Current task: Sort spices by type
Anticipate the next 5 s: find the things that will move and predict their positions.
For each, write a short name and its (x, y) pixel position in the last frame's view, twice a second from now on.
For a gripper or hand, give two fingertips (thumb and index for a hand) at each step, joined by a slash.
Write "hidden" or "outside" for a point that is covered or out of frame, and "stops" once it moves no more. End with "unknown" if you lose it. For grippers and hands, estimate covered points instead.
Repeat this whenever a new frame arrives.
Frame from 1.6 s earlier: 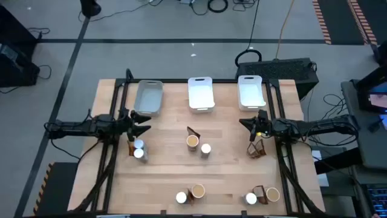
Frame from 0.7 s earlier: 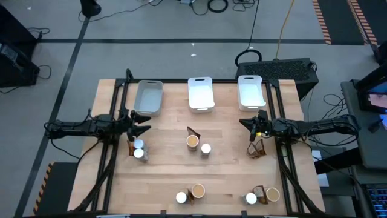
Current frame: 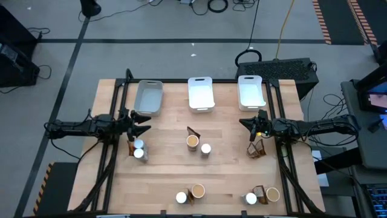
robot's left gripper: (152, 119)/(152, 128) (152, 119)/(152, 128) (152, 119)/(152, 128) (151, 117)/(152, 128) (149, 113)/(146, 120) (149, 114)/(145, 120) (147, 120)/(143, 128) (140, 115)/(144, 124) (134, 126)/(144, 132) (133, 130)/(143, 137) (133, 135)/(143, 142)
robot's right gripper: (239, 120)/(239, 120) (239, 120)/(239, 120) (239, 120)/(239, 120) (238, 120)/(238, 120) (240, 119)/(240, 119) (224, 112)/(224, 112) (200, 114)/(200, 114) (194, 115)/(194, 115) (195, 125)/(195, 125) (196, 130)/(196, 130) (196, 131)/(196, 131)

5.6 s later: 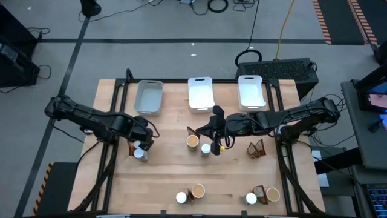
spice bottle with white cap: (140, 147) (140, 147) (140, 147) (140, 147) (140, 147) (140, 147) (141, 145) (148, 136) (162, 118) (179, 99) (193, 87)
robot's left gripper: (136, 136)/(146, 143) (136, 140)/(145, 147) (134, 141)/(144, 148) (135, 141)/(144, 148) (135, 141)/(144, 148) (136, 142)/(144, 147) (137, 142)/(143, 147) (144, 133)/(150, 138) (154, 112)/(160, 117) (173, 90)/(178, 96) (189, 79)/(194, 85)
robot's right gripper: (196, 131)/(196, 131) (196, 133)/(196, 133) (196, 133)/(196, 133) (196, 133)/(196, 133) (196, 133)/(196, 133) (196, 133)/(196, 133) (196, 133)/(196, 133) (199, 133)/(199, 133) (211, 129)/(211, 129) (217, 129)/(217, 129) (225, 126)/(225, 126)

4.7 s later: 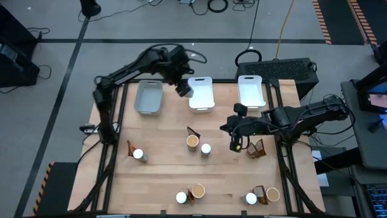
spice bottle with white cap: (187, 91) (197, 85) (195, 83) (194, 81) (193, 82) (192, 82) (190, 85) stops
human hand: outside outside (175, 215)/(172, 202) (183, 207)/(180, 195) (182, 206)/(180, 193) (181, 205)/(181, 192) (180, 205)/(179, 193) (180, 203)/(179, 191) (179, 203)/(178, 191) (176, 203)/(175, 192) (171, 204)/(169, 193)
robot's left gripper: (181, 83)/(186, 89) (193, 77)/(196, 83) (191, 76)/(192, 83) (193, 76)/(191, 84) (192, 77)/(189, 84) (193, 78)/(190, 85) (191, 82)/(187, 89) (191, 80)/(188, 88) stops
robot's right gripper: (221, 128)/(221, 128) (228, 119)/(228, 119) (228, 107)/(228, 107) (224, 108)/(224, 108) stops

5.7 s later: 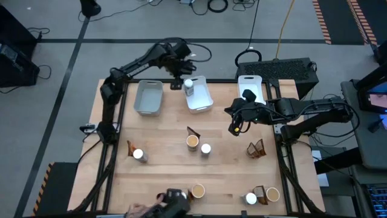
human hand: (164, 206)/(162, 195) (136, 211)/(132, 202) (135, 211)/(131, 202) (137, 211)/(133, 202) (148, 214)/(145, 206) (158, 214)/(155, 206) (160, 212)/(161, 202) (156, 213)/(158, 203) outside outside outside
robot's left gripper: (183, 73)/(182, 83) (168, 82)/(169, 89) (165, 86)/(165, 90) (162, 88)/(162, 89) (177, 82)/(177, 82) (181, 88)/(181, 88) (186, 83)/(186, 83) (174, 87)/(174, 87) (154, 122)/(154, 122) (154, 141)/(154, 141) (195, 143)/(195, 144)
robot's right gripper: (225, 110)/(225, 110) (225, 110)/(225, 110) (225, 110)/(225, 110) (225, 110)/(225, 110) (225, 110)/(225, 110) (225, 111)/(225, 111) (225, 111)/(225, 111) (223, 113)/(223, 113) (218, 122)/(218, 122) (215, 125)/(215, 125) (220, 137)/(220, 137)

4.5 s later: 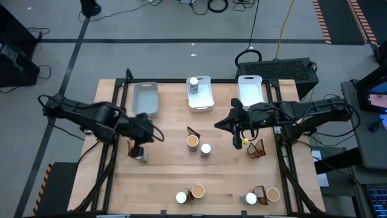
robot's left gripper: (154, 141)/(154, 141) (195, 143)/(195, 144) (212, 141)/(210, 149) (212, 142)/(210, 152) (210, 142)/(209, 151) (211, 142)/(210, 152) (211, 143)/(210, 153) (208, 144)/(206, 153) (206, 146)/(204, 156) stops
robot's right gripper: (215, 125)/(215, 125) (220, 137)/(220, 137) (228, 142)/(228, 142) (229, 141)/(229, 141) stops

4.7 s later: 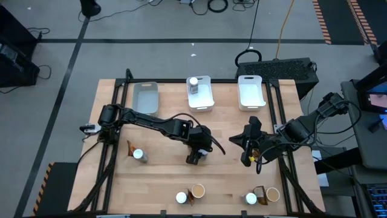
spice bottle with white cap: (203, 153) (203, 153) (206, 134) (210, 116) (213, 97) (210, 78) (203, 75) (199, 77) (200, 80) (202, 80) (203, 81)
robot's left gripper: (206, 146)/(204, 155) (206, 146)/(204, 155) (212, 141)/(210, 150) (216, 117)/(215, 126) (212, 89)/(213, 98) (209, 71)/(210, 79) (203, 64)/(205, 71) (198, 71)/(199, 78) (198, 73)/(200, 80) (199, 77)/(200, 83) (205, 76)/(206, 83)
robot's right gripper: (230, 139)/(230, 139) (230, 139)/(230, 139) (231, 139)/(231, 139) (231, 138)/(231, 138) (230, 128)/(230, 128) (227, 108)/(227, 108) (227, 103)/(227, 103) stops

